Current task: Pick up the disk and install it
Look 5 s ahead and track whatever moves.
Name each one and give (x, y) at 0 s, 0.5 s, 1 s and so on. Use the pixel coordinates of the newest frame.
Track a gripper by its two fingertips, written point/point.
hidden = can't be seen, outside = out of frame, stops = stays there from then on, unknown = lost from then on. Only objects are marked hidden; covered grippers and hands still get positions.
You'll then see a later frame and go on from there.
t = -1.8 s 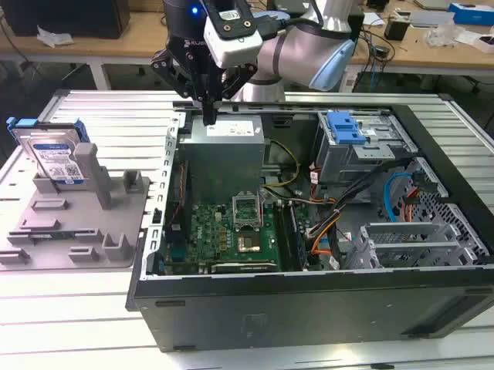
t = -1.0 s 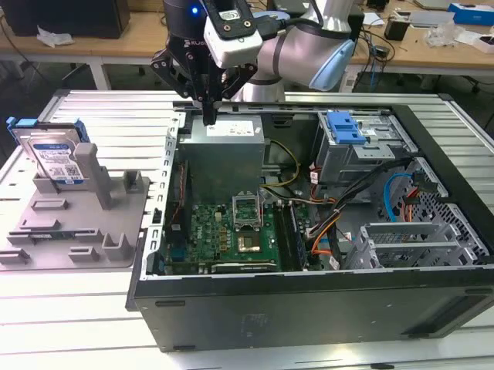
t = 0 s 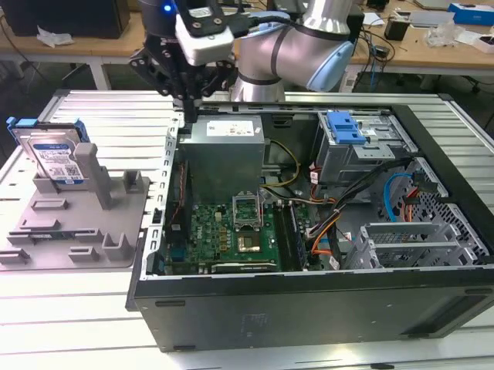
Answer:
gripper: (189, 118)/(189, 118) (165, 114)/(164, 114) (146, 112)/(146, 112) (129, 111)/(129, 111) (111, 109)/(111, 109) (94, 107)/(94, 107) (81, 103)/(81, 103) (64, 98)/(64, 98) (49, 93)/(49, 93) stops

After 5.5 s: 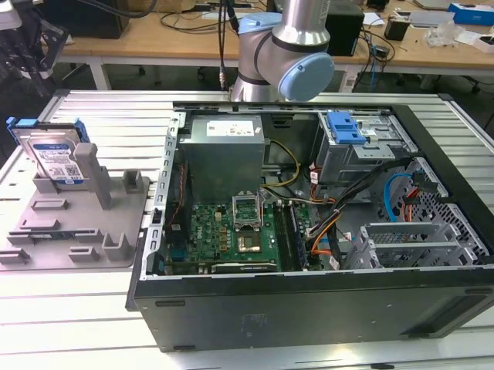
gripper: (47, 92)/(46, 92) (47, 92)/(46, 92) (46, 92)/(46, 92) (43, 92)/(43, 92) (41, 92)/(41, 92) (40, 93)/(40, 93) stops

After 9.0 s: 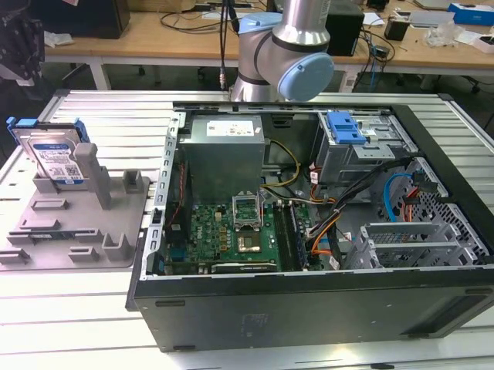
gripper: (38, 98)/(38, 99) (38, 98)/(37, 99) (42, 93)/(33, 104) (42, 92)/(33, 103) (35, 91)/(26, 102) (28, 92)/(18, 103) (27, 94)/(18, 105) (25, 96)/(16, 107) (25, 98)/(15, 109) stops

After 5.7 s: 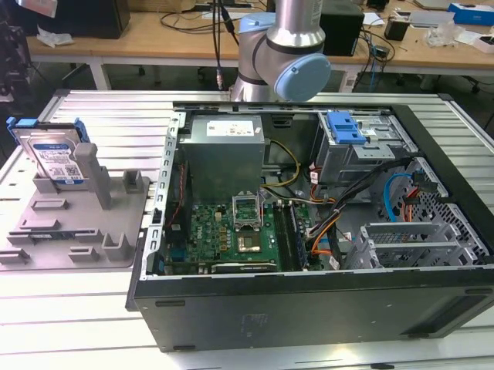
gripper: (28, 103)/(19, 114) (29, 103)/(18, 117) (28, 106)/(18, 120) (29, 107)/(18, 121) (30, 109)/(19, 123) (31, 110)/(20, 124) (32, 111)/(21, 125) (33, 113)/(23, 127) (34, 115)/(24, 129) stops

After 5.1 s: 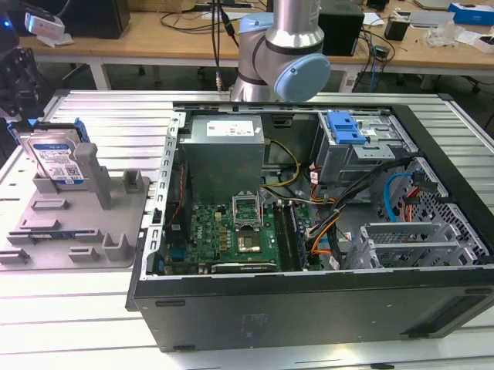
gripper: (36, 118)/(26, 133) (36, 120)/(26, 134) (36, 121)/(26, 135) (37, 123)/(27, 138) (37, 125)/(28, 139) (38, 126)/(29, 140) (36, 126)/(27, 141) (36, 127)/(27, 141) (36, 127)/(27, 141) (37, 128)/(28, 143) (40, 133)/(31, 147)

